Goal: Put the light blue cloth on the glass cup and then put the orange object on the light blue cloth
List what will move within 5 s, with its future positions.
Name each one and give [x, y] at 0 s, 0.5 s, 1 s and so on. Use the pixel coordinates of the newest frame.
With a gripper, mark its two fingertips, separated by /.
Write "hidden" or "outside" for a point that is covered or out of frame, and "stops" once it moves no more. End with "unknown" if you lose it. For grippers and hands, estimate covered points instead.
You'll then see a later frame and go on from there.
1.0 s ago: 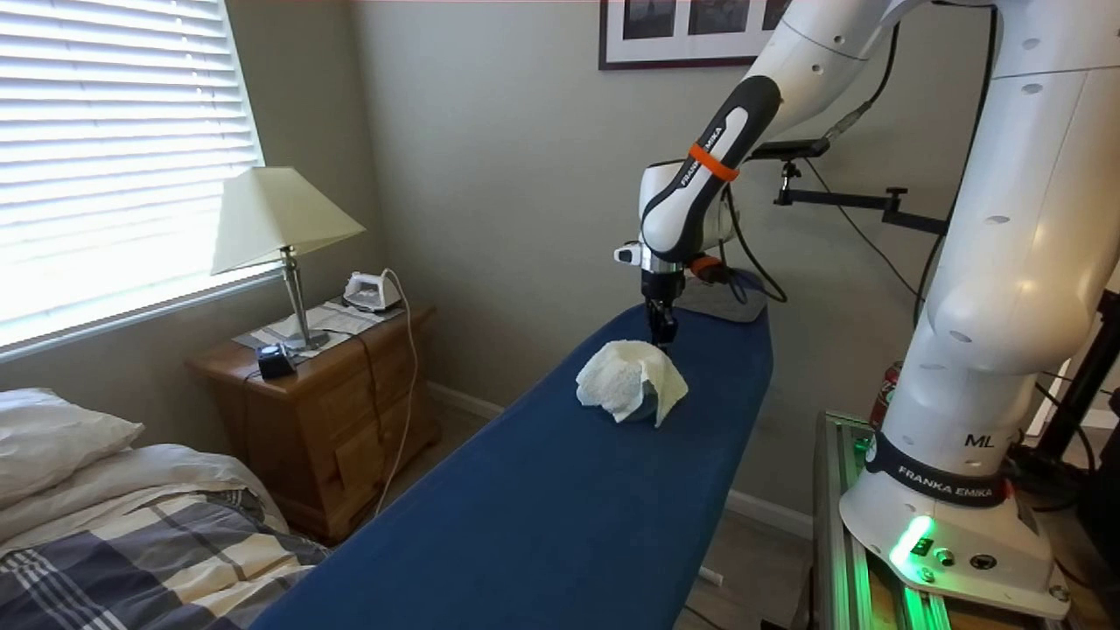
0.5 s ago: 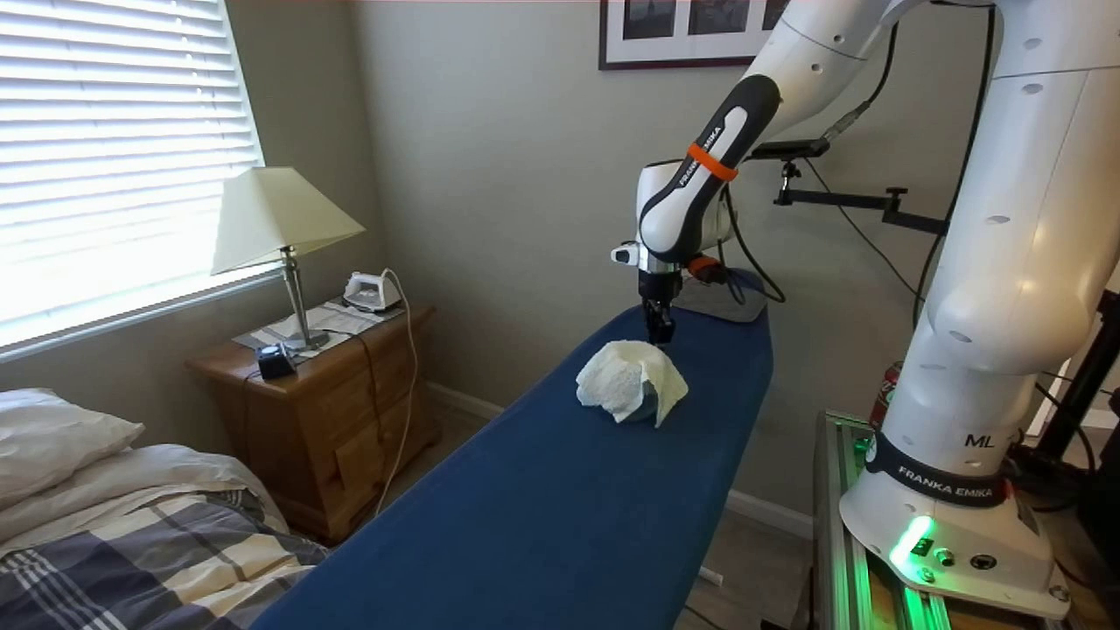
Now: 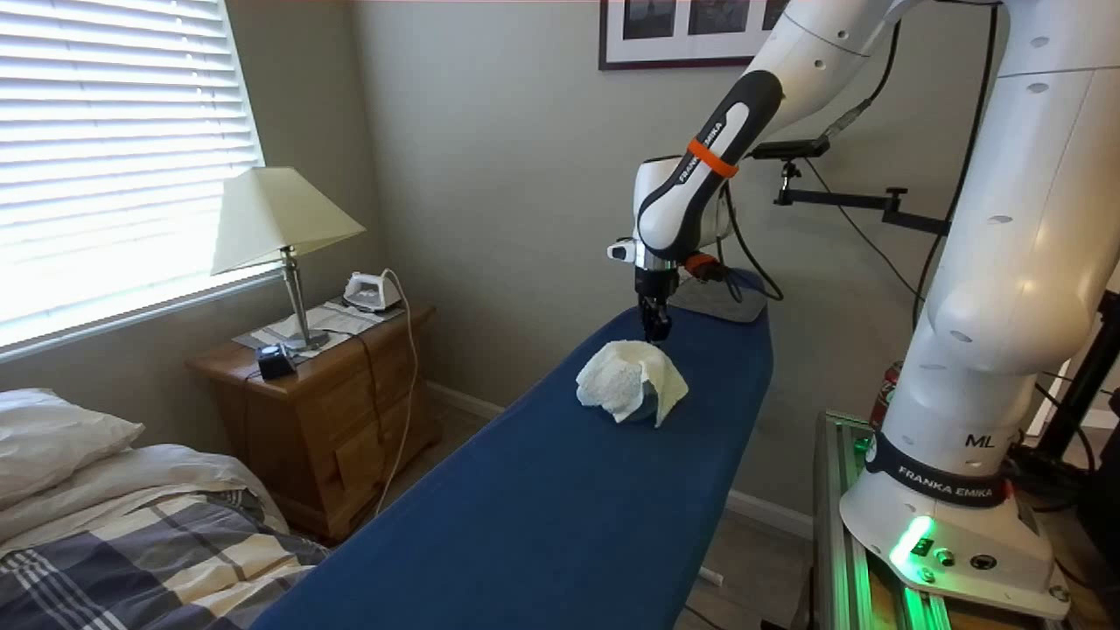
small orange object: hidden [644, 339] [635, 338] [628, 332] [625, 329] [625, 328] [625, 330] [627, 344] [632, 357] stops
gripper: [651, 348]/[654, 353] [644, 342]/[647, 347] [639, 337]/[643, 343] [633, 330]/[637, 335] [630, 328]/[635, 333] [628, 321]/[633, 326] [627, 327]/[634, 332] [629, 338]/[637, 342] [632, 343]/[647, 349] [633, 344]/[650, 352] [623, 316]/[648, 333]

